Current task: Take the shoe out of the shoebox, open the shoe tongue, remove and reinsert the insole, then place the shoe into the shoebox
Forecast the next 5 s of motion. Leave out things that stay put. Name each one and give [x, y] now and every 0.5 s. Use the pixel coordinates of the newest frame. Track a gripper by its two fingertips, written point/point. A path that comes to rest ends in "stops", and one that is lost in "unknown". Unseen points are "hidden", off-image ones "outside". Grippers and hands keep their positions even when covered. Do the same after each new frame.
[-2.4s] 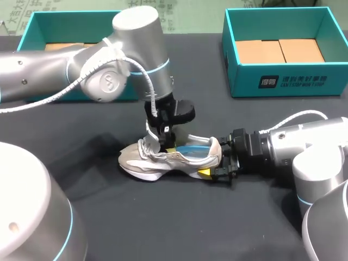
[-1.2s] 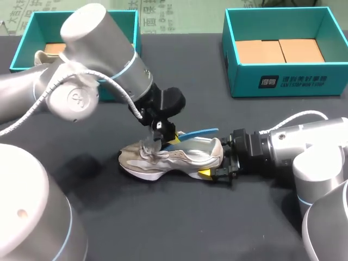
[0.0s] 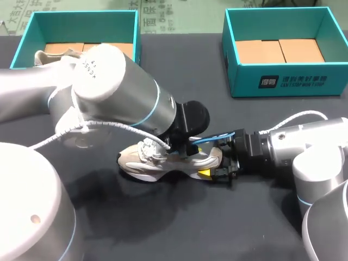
blue and black insole: [188, 146] [188, 145] [187, 143] [188, 141] [198, 133] [211, 118] [213, 105] [216, 91] [206, 89] [194, 77] [169, 73]
robot's left gripper: [196, 135]/[199, 148] [199, 137]/[204, 157] [202, 133]/[206, 149] [206, 135]/[207, 136] [216, 123]/[216, 125] [233, 111]/[233, 113] [233, 100]/[233, 101] [232, 79]/[232, 80] [213, 68]/[213, 69] [204, 56]/[204, 57] [177, 50]/[177, 51]

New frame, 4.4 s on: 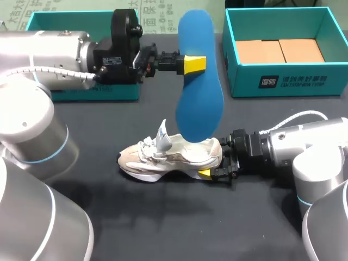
blue and black insole: [199, 79] [172, 70] [160, 88] stops
robot's left gripper: [207, 59]/[207, 60] [182, 48]/[181, 49] [170, 67]/[170, 68] [170, 70]/[169, 71] stops
robot's right gripper: [199, 173]/[200, 150] [199, 173]/[200, 150] [199, 173]/[200, 150] [200, 173]/[200, 150] [205, 174]/[206, 150] [212, 168]/[214, 146] [208, 159]/[213, 140] [203, 157]/[210, 138] [193, 152]/[205, 132] [189, 149]/[200, 128] [180, 147]/[190, 126]

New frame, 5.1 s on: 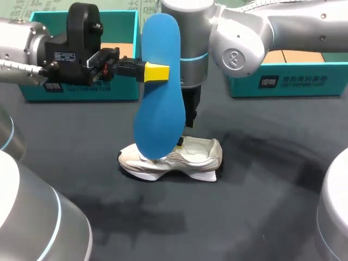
white and beige sneaker: [172, 158] [172, 158] [172, 158] [168, 155] [166, 152] [168, 151] [171, 153] [173, 154] [176, 154] stops
robot's right gripper: [179, 148]/[189, 128] [181, 155]/[190, 138] [187, 152]/[189, 147] [184, 148]/[185, 146] [181, 150]/[183, 150] [184, 151]/[185, 150] [184, 161]/[186, 161] [186, 159]/[188, 159] [190, 160]/[192, 160] [180, 156]/[196, 156] [188, 149]/[212, 151]

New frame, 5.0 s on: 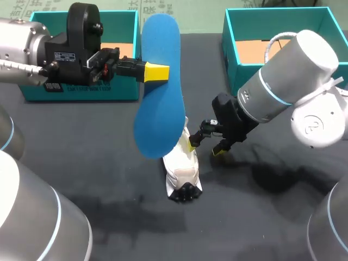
blue and black insole: [160, 89] [160, 89] [158, 67] [146, 65] [151, 72] [162, 64] [171, 74] [173, 86] [178, 87] [185, 87] [191, 86]
robot's left gripper: [169, 70]/[169, 71] [169, 70]/[169, 71] [165, 55]/[165, 56] [152, 61]/[151, 63] [159, 73]/[158, 75] [165, 70]/[165, 72] [176, 90]/[176, 91] [178, 100]/[178, 101] [186, 100]/[186, 101] [198, 98]/[198, 99] [200, 98]/[200, 99]
robot's right gripper: [188, 149]/[212, 151] [203, 127]/[221, 132] [218, 120]/[230, 130] [222, 107]/[229, 119] [227, 87]/[230, 106] [228, 83]/[230, 104] [227, 67]/[225, 94] [226, 67]/[224, 92] [211, 65]/[210, 89] [198, 70]/[196, 90] [195, 78]/[195, 88]

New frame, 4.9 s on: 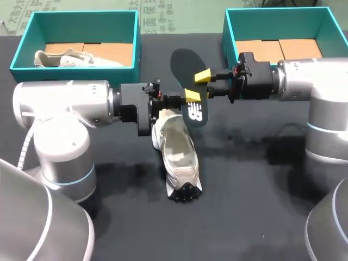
blue and black insole: [190, 86] [192, 86] [192, 84] [195, 88] [198, 93] stops
robot's left gripper: [200, 97]/[200, 99] [202, 100]/[201, 101] [202, 100]/[202, 101] [191, 94]/[187, 105] [160, 82]/[149, 97] [168, 64]/[150, 82] [176, 36]/[151, 55] [192, 25]/[159, 40] [209, 33]/[173, 38] [212, 42]/[176, 36] [208, 36]/[171, 33]
robot's right gripper: [195, 77]/[195, 88] [194, 80]/[194, 86] [193, 82]/[193, 84] [196, 85]/[196, 87] [198, 89]/[198, 91] stops

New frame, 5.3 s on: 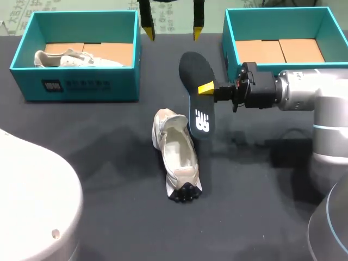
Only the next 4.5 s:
blue and black insole: [198, 93] [198, 93] [198, 93] [198, 93] [194, 95] [187, 100] [183, 103] [178, 105] stops
robot's left gripper: [193, 37]/[156, 38] [171, 41]/[136, 53] [164, 40]/[137, 62] [163, 53]/[143, 78] [164, 64]/[153, 90] [163, 67]/[159, 93] [173, 76]/[169, 101] [177, 83]/[175, 94] [179, 88]/[179, 91] [180, 89]/[180, 90]
robot's right gripper: [198, 89]/[198, 91] [198, 89]/[198, 91] [199, 89]/[198, 91] [199, 89]/[198, 91] [194, 89]/[194, 92] [188, 95]/[187, 97] [182, 98]/[182, 101] [177, 100]/[177, 102] stops

